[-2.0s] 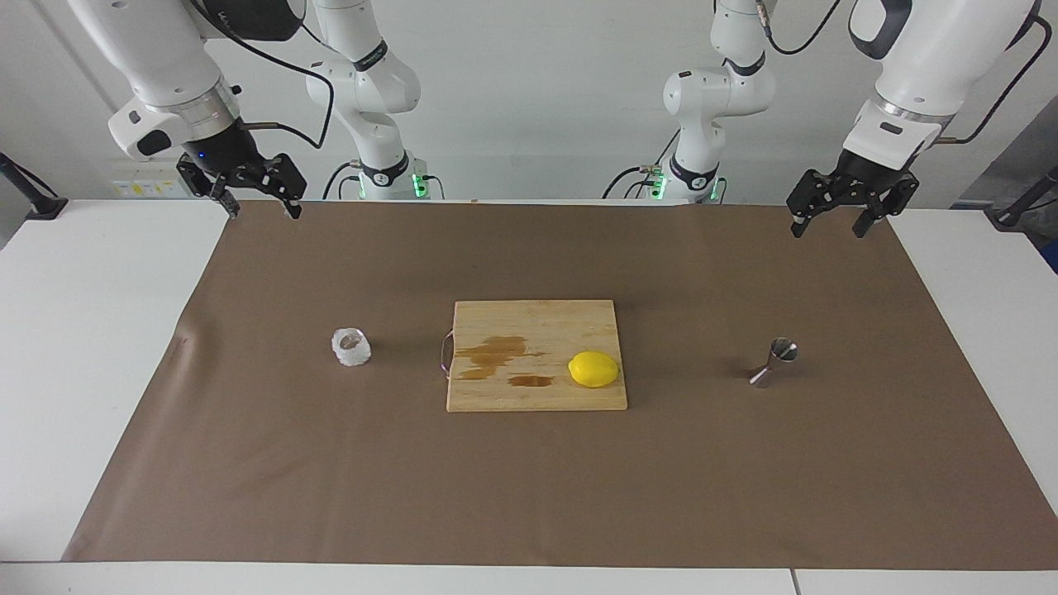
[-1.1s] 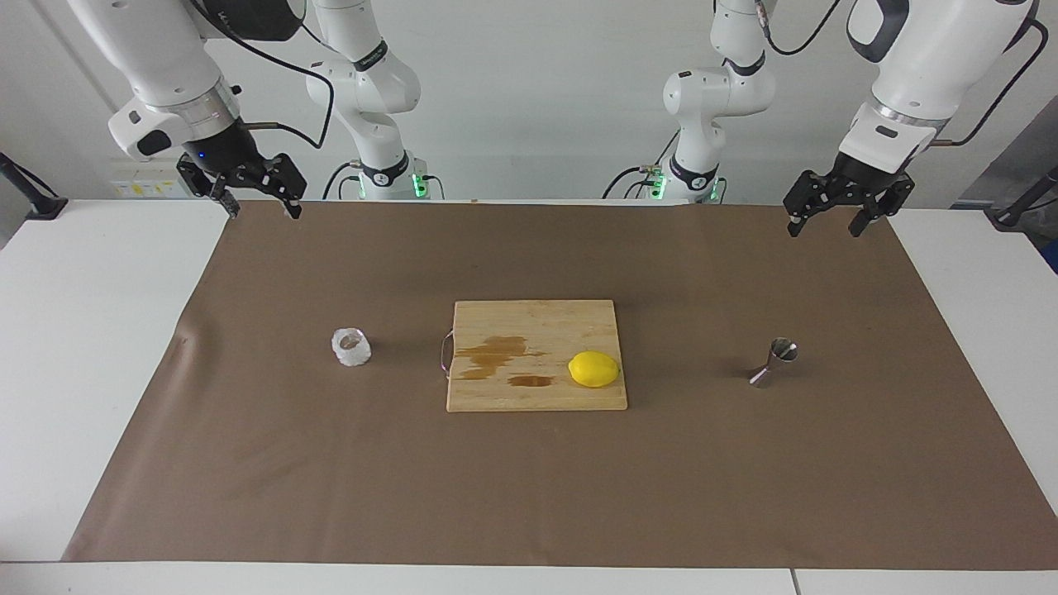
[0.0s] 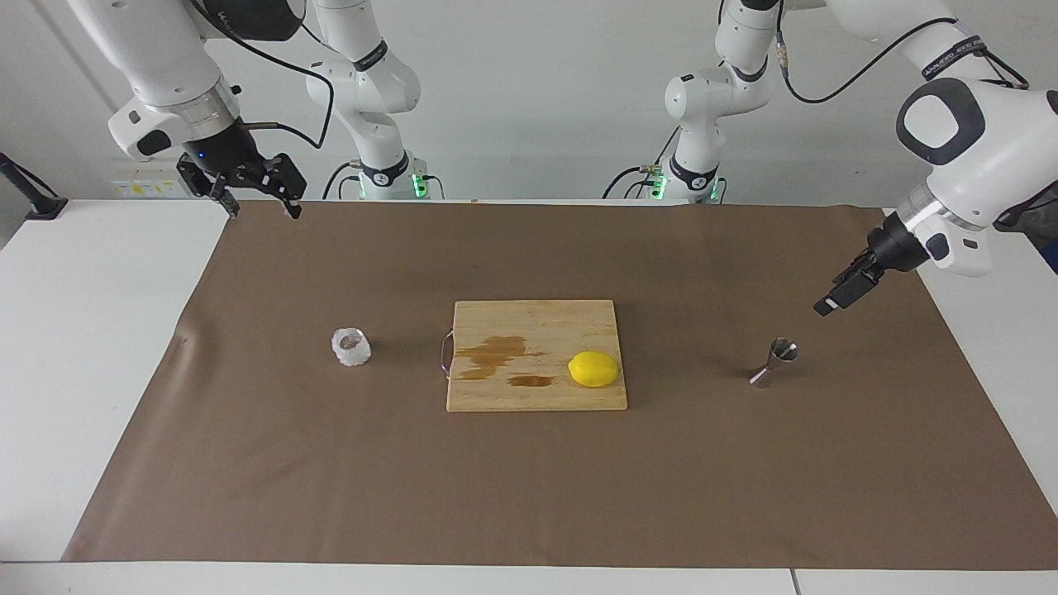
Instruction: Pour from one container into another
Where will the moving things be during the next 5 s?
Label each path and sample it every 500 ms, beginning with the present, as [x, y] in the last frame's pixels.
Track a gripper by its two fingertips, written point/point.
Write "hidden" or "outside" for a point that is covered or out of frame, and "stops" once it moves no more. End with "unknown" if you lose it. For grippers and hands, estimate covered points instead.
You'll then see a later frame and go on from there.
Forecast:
robot's left gripper: [823, 310]/[840, 286] [836, 333]/[822, 299] [838, 351]/[809, 313] [825, 366]/[794, 327] [805, 367]/[774, 328] [797, 370]/[766, 332] [799, 371]/[767, 332] [800, 372]/[768, 335] [790, 369]/[768, 344] stops

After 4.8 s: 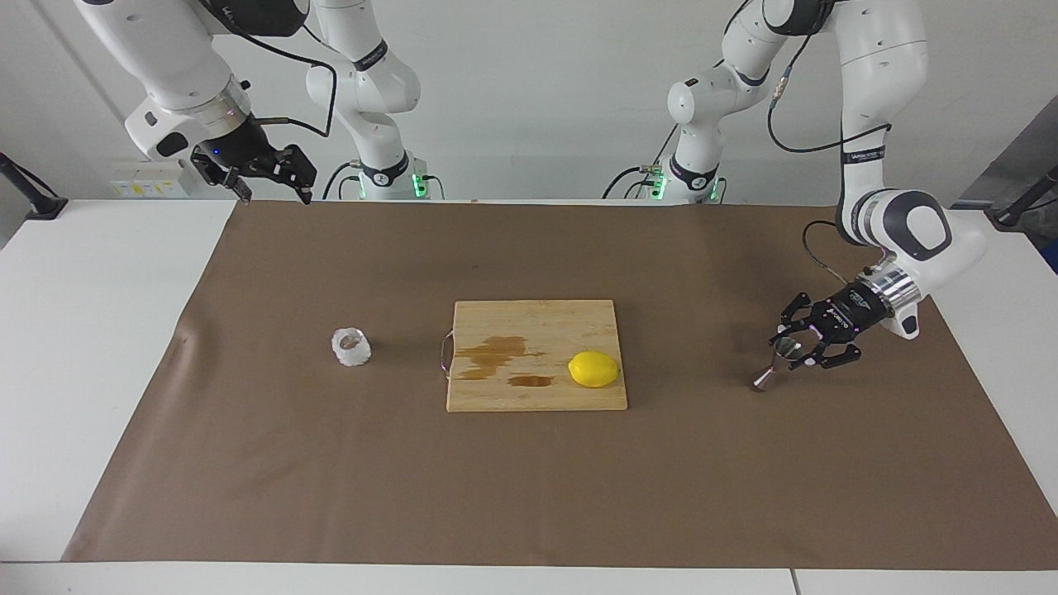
metal jigger: [775, 364] [736, 349] [669, 341] [589, 336] [538, 326] [508, 332] [498, 336] stops
robot's left gripper: [793, 368]/[774, 347] [767, 355]/[749, 331] [691, 344]/[678, 320] [596, 341]/[581, 318] [543, 328]/[525, 307] [507, 338]/[491, 317] [495, 341]/[482, 320] stops

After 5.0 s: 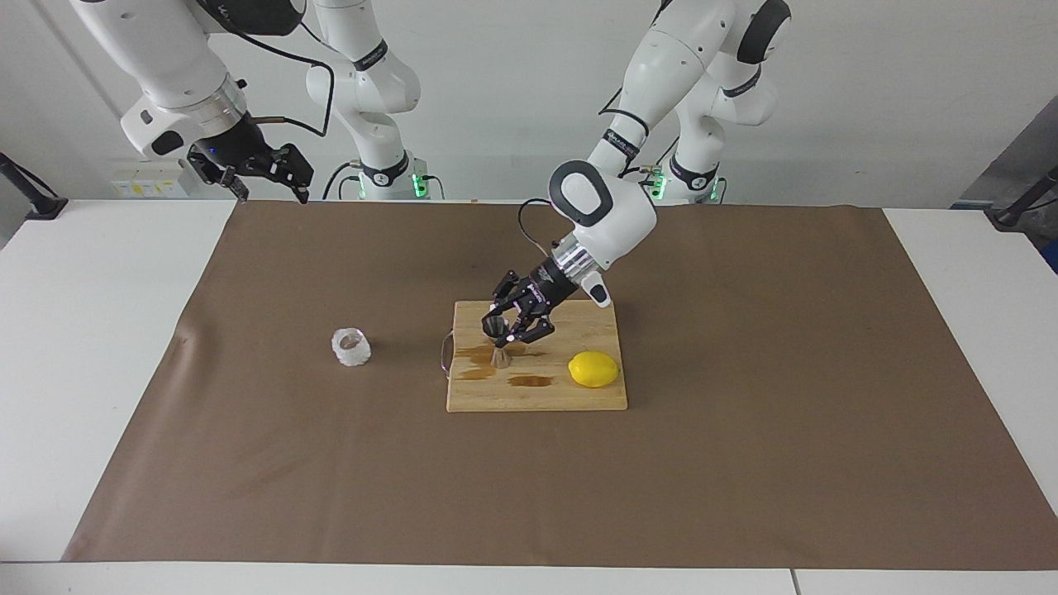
small translucent cup: [350, 347] [350, 347] [350, 347] [350, 347] [350, 347] [350, 347] [350, 347] [350, 347] [352, 348] [384, 339] [423, 324]
robot's left gripper: [497, 347]/[485, 326] [515, 356]/[492, 321] [531, 366]/[507, 331] [551, 371]/[530, 336] [562, 367]/[548, 333] [599, 360]/[596, 328] [672, 357]/[681, 327] [737, 347]/[765, 326] [783, 325]/[829, 316] [815, 272]/[869, 267] [810, 240]/[866, 237]
robot's right gripper: [247, 196]/[304, 198] [253, 198]/[309, 199] [252, 236]/[307, 215] [255, 279]/[287, 242] [283, 343]/[304, 304] [309, 348]/[331, 309] [335, 364]/[356, 326] [349, 372]/[367, 335] [356, 368]/[365, 347] [386, 361]/[395, 339] [427, 344]/[435, 321]

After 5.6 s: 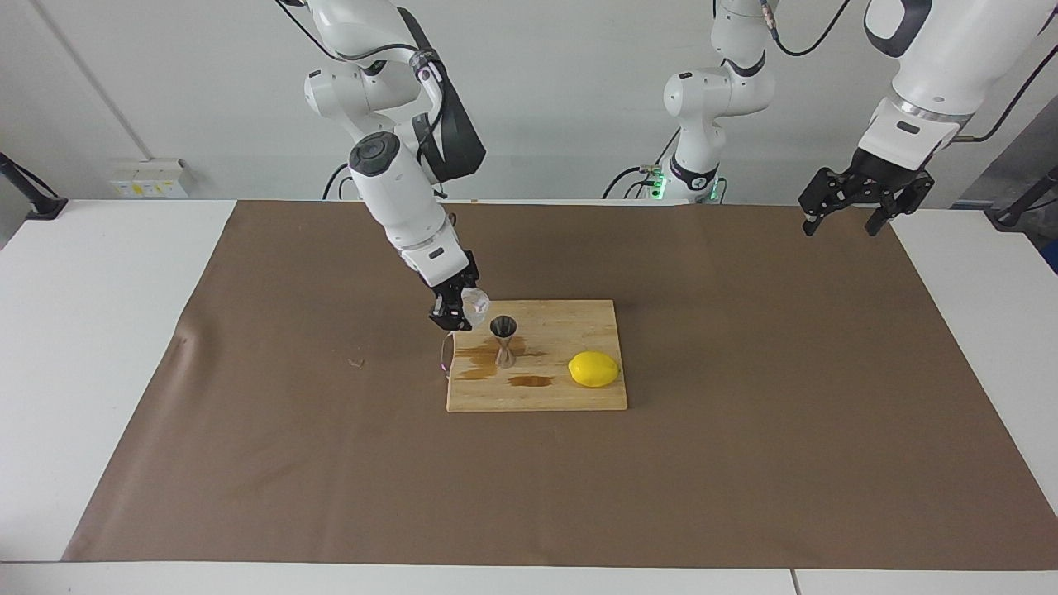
robot's left gripper: [812, 230]/[870, 229] [803, 234]/[861, 235] [804, 234]/[861, 235] [805, 234]/[863, 235] [805, 234]/[862, 235] [805, 234]/[862, 235] [804, 234]/[861, 235] stops

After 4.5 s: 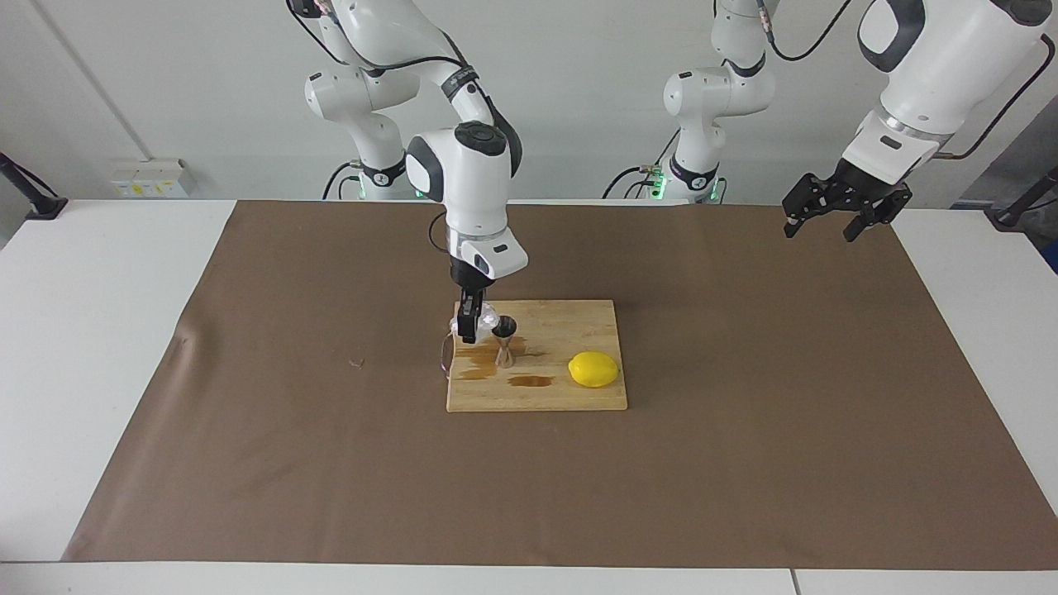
small translucent cup: [486, 319] [485, 319] [484, 319] [483, 319] [483, 319] [473, 322] [460, 326] [411, 338] [365, 340] stops
robot's right gripper: [469, 342]/[474, 324] [469, 343]/[474, 324] [468, 343]/[473, 325] [467, 343]/[473, 325] [469, 343]/[476, 324] [469, 343]/[477, 324] [450, 349]/[460, 328] [405, 361]/[415, 339] [359, 363]/[369, 340] stops

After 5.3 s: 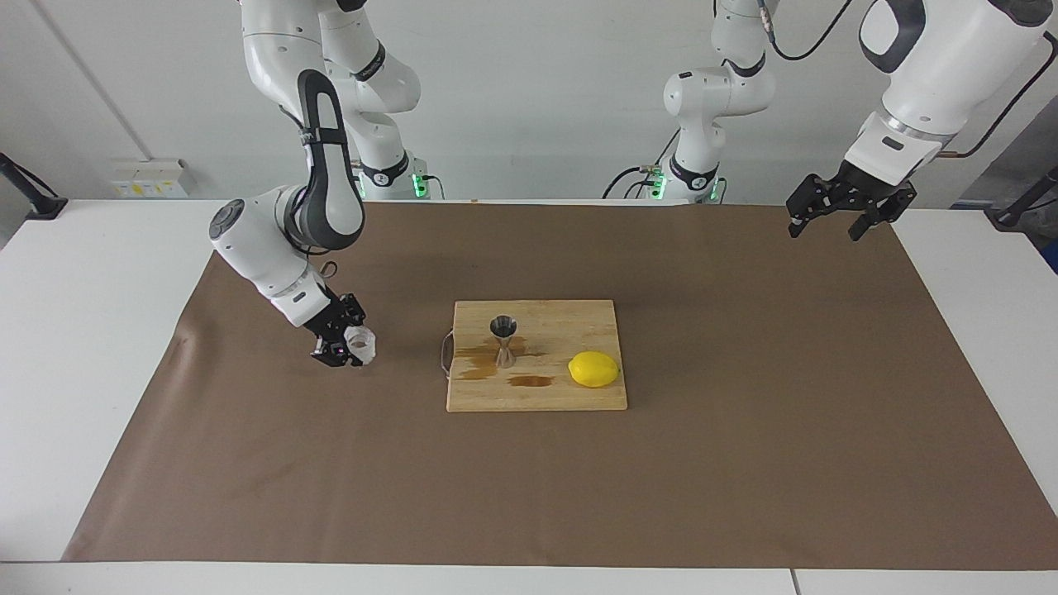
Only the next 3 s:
robot's right gripper: [360, 365]/[368, 345] [358, 371]/[366, 351] [350, 377]/[364, 341] [355, 364]/[374, 326] [340, 342]/[369, 305] [327, 327]/[368, 298] [307, 294]/[357, 279]

